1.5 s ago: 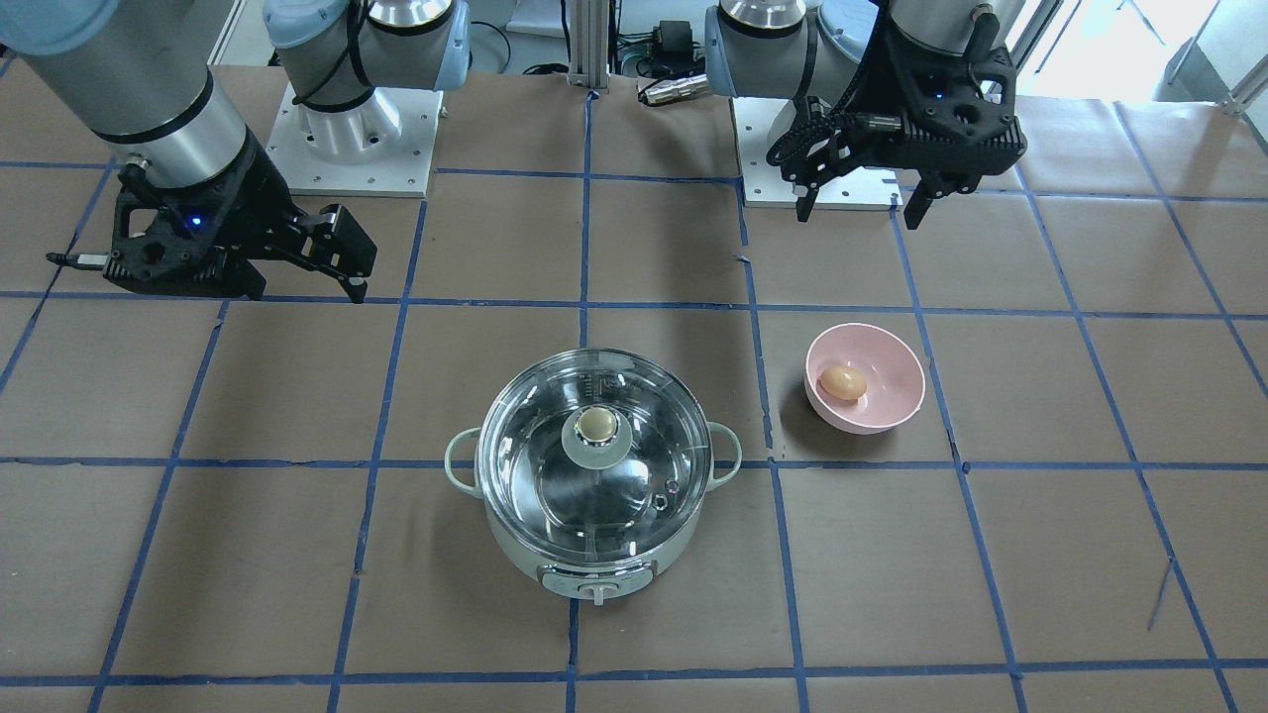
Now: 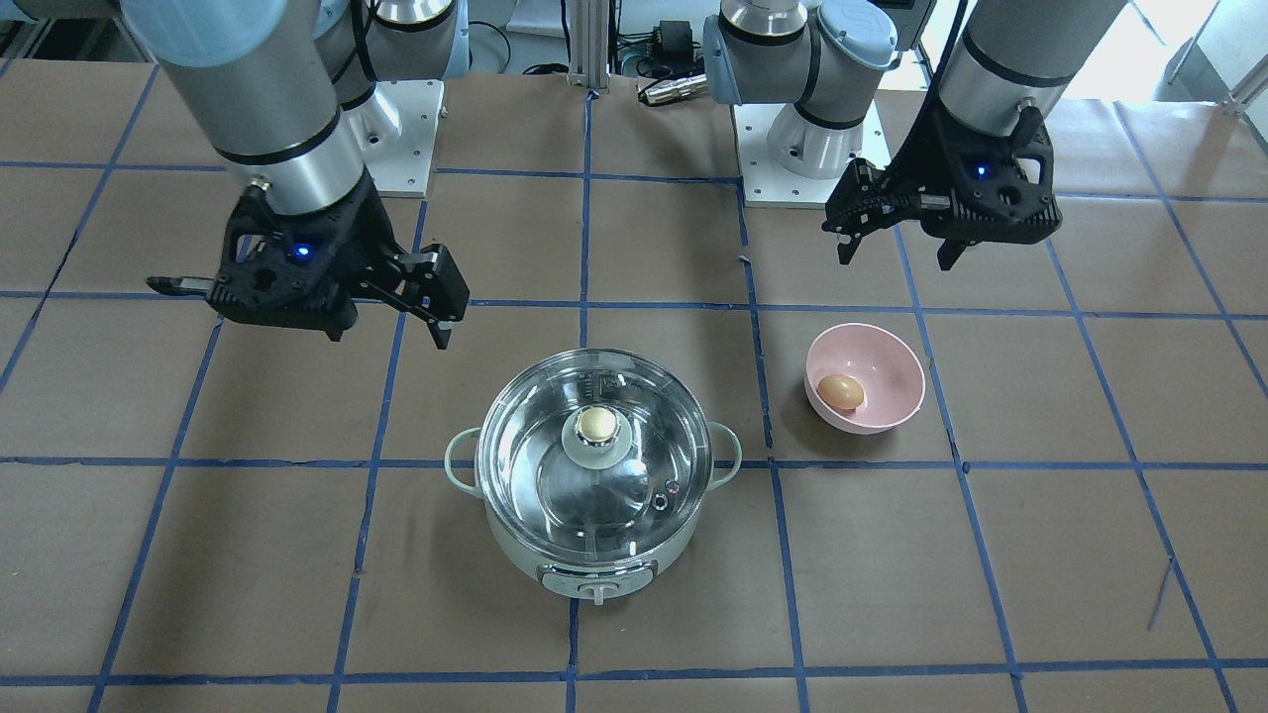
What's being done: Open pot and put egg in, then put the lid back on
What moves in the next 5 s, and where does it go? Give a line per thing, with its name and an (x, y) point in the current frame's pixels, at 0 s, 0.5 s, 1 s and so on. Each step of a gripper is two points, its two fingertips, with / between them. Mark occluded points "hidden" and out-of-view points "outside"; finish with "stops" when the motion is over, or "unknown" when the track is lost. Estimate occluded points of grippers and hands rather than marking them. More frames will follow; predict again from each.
glass pot lid with knob: (594, 452) (594, 452) (594, 452) (594, 452) (594, 452) (594, 452) (527, 441) (442, 427) (357, 413) (315, 402) (284, 391)
robot's left gripper: (936, 264)/(846, 259) (924, 306)/(850, 303) (890, 340)/(826, 338) (879, 367)/(817, 366) (884, 369)/(823, 368) (884, 371)/(823, 371) (897, 375)/(836, 376) (894, 376)/(835, 377) (891, 377)/(832, 378) stops
robot's right gripper: (441, 340)/(344, 333) (573, 398)/(482, 389) (631, 432)/(542, 427) (643, 431)/(556, 426) (642, 428)/(567, 423) (628, 430)/(582, 427) (619, 427)/(572, 424) (549, 413)/(498, 408) (398, 381)/(343, 378) (307, 359)/(250, 358) (288, 352)/(231, 351)

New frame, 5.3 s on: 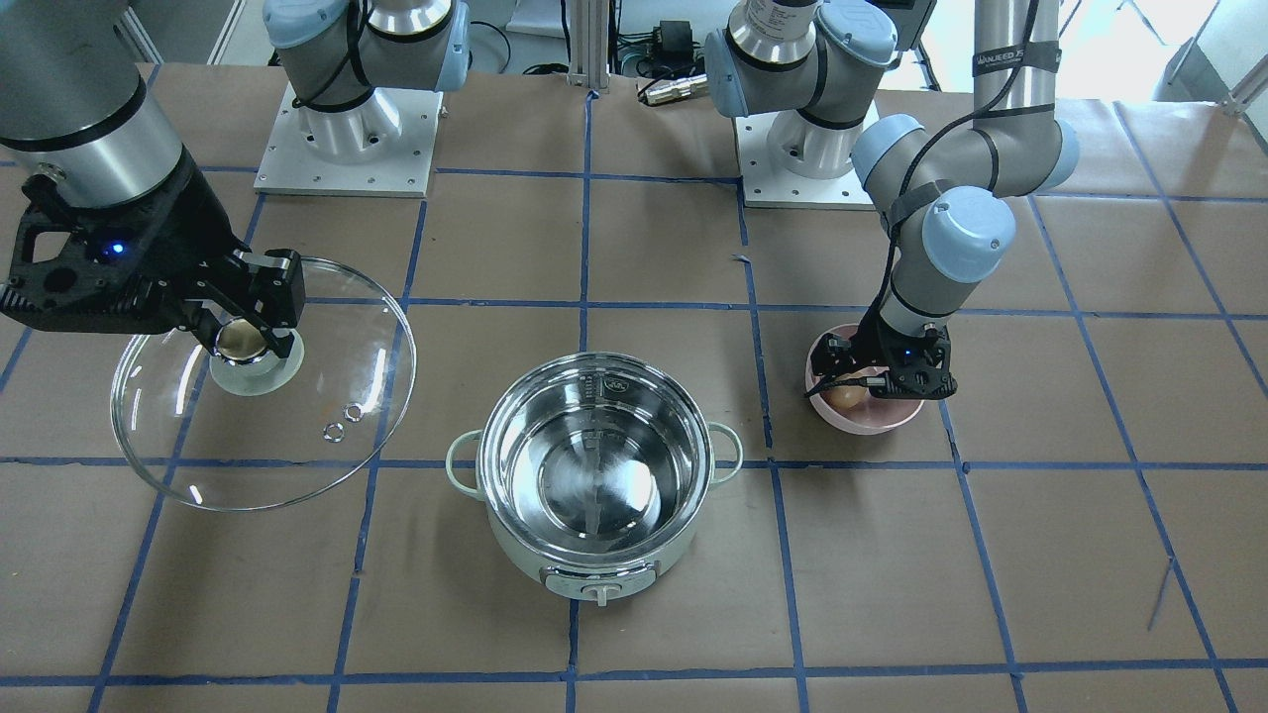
glass pot lid with knob: (263, 384) (251, 381) (239, 378) (235, 376) (238, 375) (240, 375) stops
brown egg: (848, 394) (848, 394) (848, 394) (851, 395) (857, 396) (863, 397) (855, 394) (835, 385) (815, 376) (757, 398) (687, 428)
robot's left gripper: (884, 385)/(825, 385) (880, 388)/(822, 387) (877, 390)/(823, 389) (865, 393)/(832, 392) (865, 393)/(832, 393) (868, 394)/(835, 394) (888, 378)/(852, 377) (889, 342)/(850, 341) (791, 395)/(747, 395) (652, 454)/(607, 452) (625, 479)/(584, 476)
robot's right gripper: (286, 350)/(229, 349) (282, 350)/(225, 349) (257, 345)/(198, 345) (259, 340)/(201, 340) stops

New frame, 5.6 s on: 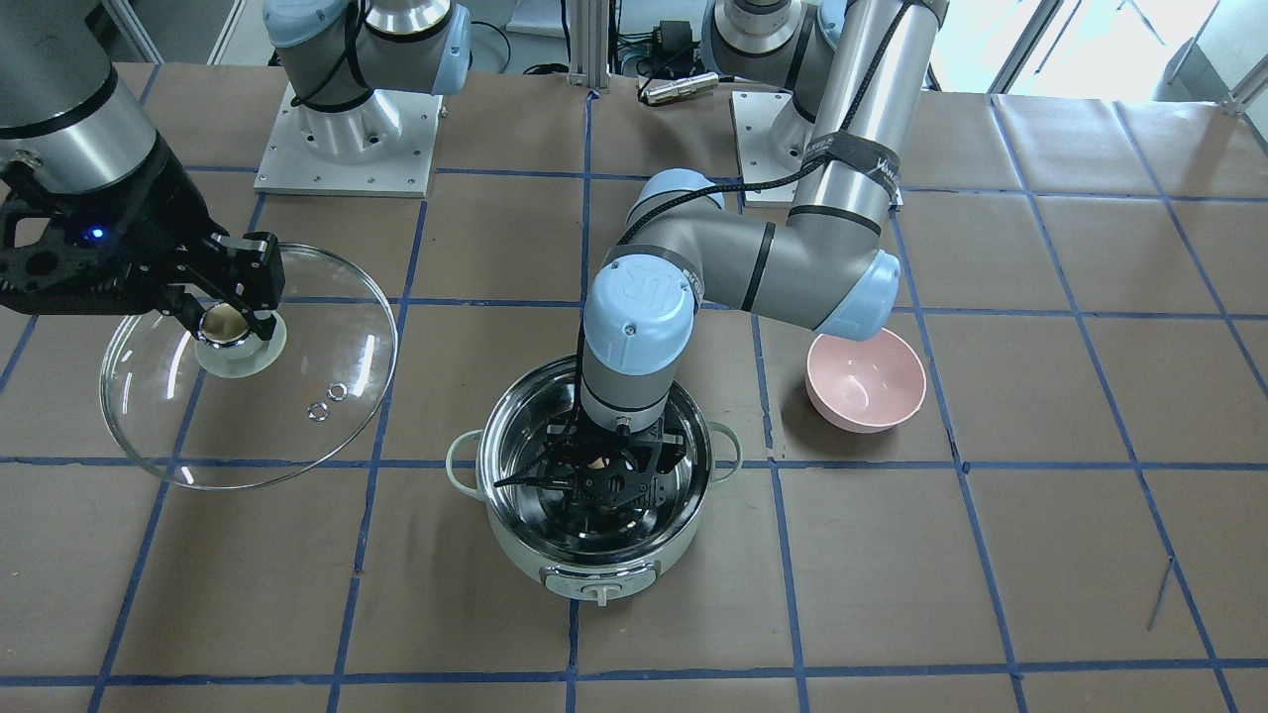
glass pot lid with knob: (250, 366) (287, 373) (324, 379) (415, 404) (536, 439) (567, 444) (598, 449) stops
robot's left gripper: (633, 478)/(580, 474) (654, 429)/(579, 420) (707, 306)/(624, 296) (769, 215)/(683, 210) (840, 210)/(747, 202) (884, 223)/(787, 216) (912, 229)/(813, 221) stops
robot's right gripper: (269, 333)/(213, 333) (270, 333)/(214, 334) (301, 333)/(245, 333) (461, 374)/(408, 371) (566, 405)/(516, 400) (616, 425)/(569, 420) stops

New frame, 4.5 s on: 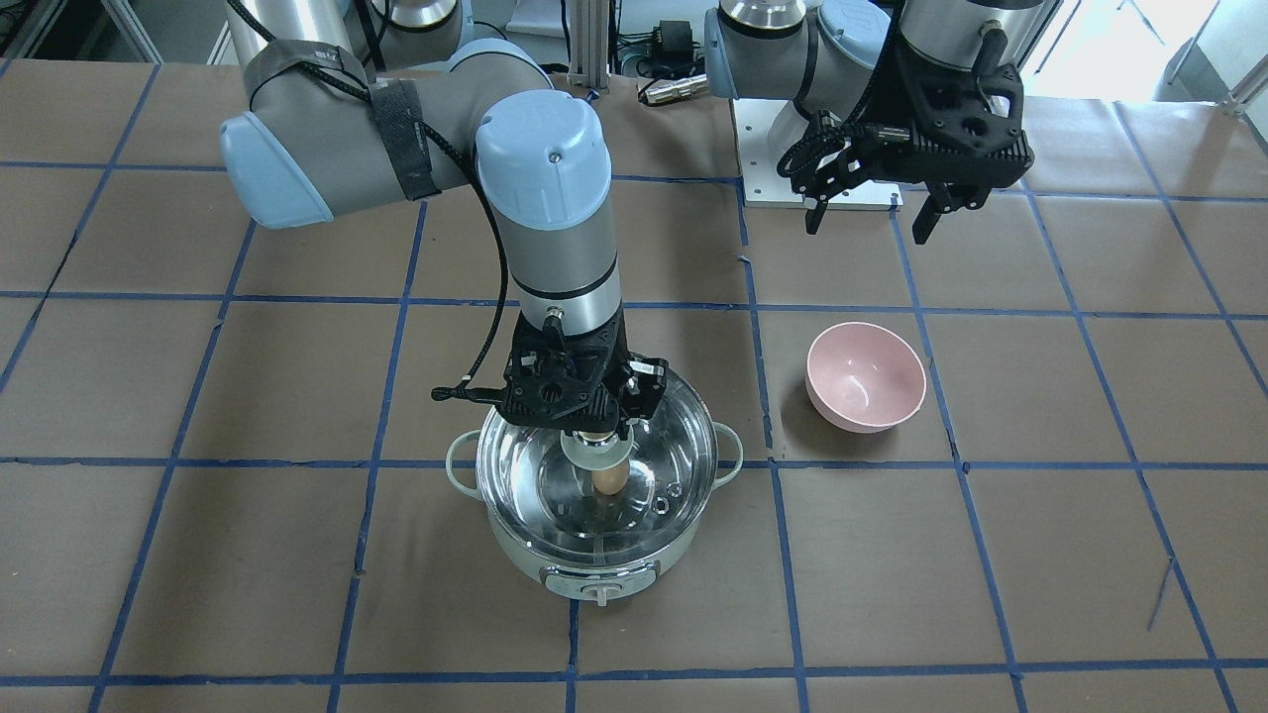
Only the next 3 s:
robot's right gripper: (622, 430)/(576, 427) (624, 430)/(576, 426) (625, 430)/(568, 425) (584, 430)/(514, 426) (444, 393)/(343, 390) (381, 372)/(279, 367) (391, 367)/(291, 364)

